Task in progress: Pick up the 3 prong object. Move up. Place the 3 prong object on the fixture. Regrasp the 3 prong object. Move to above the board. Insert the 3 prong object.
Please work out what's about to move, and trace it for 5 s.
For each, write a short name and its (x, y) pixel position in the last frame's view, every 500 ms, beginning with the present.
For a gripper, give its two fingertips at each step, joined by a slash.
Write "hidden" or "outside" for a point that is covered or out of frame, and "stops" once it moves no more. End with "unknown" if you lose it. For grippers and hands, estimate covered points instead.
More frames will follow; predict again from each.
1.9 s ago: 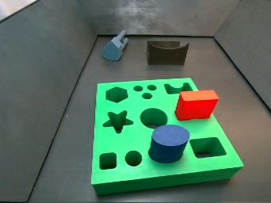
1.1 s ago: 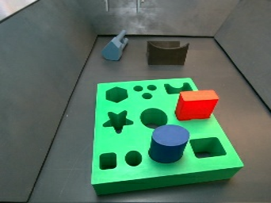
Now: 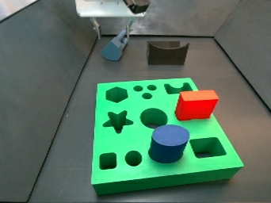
blue three-prong object: (115, 47) (115, 47) (114, 47) (113, 47) (111, 46) (110, 45) (110, 38) (109, 31) (109, 22) (107, 14) (107, 7)
gripper: (127, 38)/(103, 38) (125, 48)/(102, 48) (124, 54)/(101, 53) (117, 56)/(107, 56) (115, 56)/(105, 55) (115, 56)/(105, 55) (115, 47)/(104, 46) (115, 40)/(104, 40) (115, 32)/(104, 31) (115, 24)/(103, 24) (114, 14)/(102, 13)

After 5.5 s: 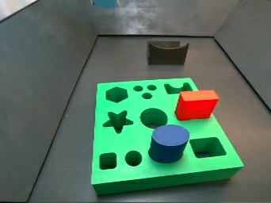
blue three-prong object: (106, 1) (116, 6) (124, 10) (137, 7) (150, 3) (165, 4) (171, 7) (171, 21) (170, 36) (169, 39) (169, 40)
gripper: (113, 4)/(101, 4) (123, 15)/(110, 15) (131, 19)/(119, 19) (141, 20)/(128, 19) (158, 12)/(144, 12) (175, 9)/(161, 9) (182, 9)/(168, 8) (179, 27)/(166, 26) (177, 45)/(164, 45) (177, 46)/(164, 45) (187, 36)/(158, 36)

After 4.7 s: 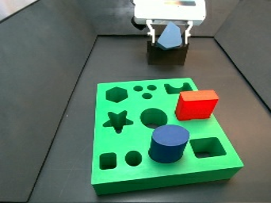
gripper: (185, 45)/(157, 45) (190, 25)/(160, 24) (197, 4)/(164, 3) outside outside outside outside outside outside outside outside

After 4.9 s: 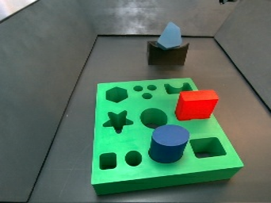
blue three-prong object: (169, 40) (169, 40) (169, 40) (169, 40) (169, 40) (169, 40) (169, 40) (169, 40) (168, 29) (167, 16) (165, 3)
gripper: outside outside outside outside outside (182, 3)/(151, 1) (181, 25)/(153, 24) (181, 41)/(154, 40) (175, 45)/(163, 45) (173, 27)/(160, 27) (171, 6)/(157, 6)

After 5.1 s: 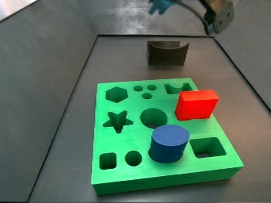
blue three-prong object: (165, 1) hidden hidden (148, 0) (139, 0) (137, 0) (141, 1) (147, 3) (153, 5) (153, 12) (152, 20)
gripper: (170, 1)/(157, 1) outside outside outside outside outside outside outside outside outside outside

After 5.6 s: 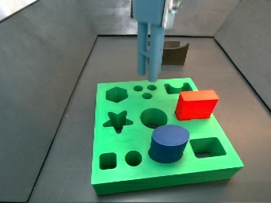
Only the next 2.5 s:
blue three-prong object: (150, 30) (149, 43) (147, 49) (146, 52) (145, 58) (143, 62)
gripper: (159, 25)/(143, 21) (157, 43)/(142, 37) (154, 47)/(140, 41) (153, 49)/(139, 43) (150, 56)/(138, 50) (149, 59)/(137, 53)

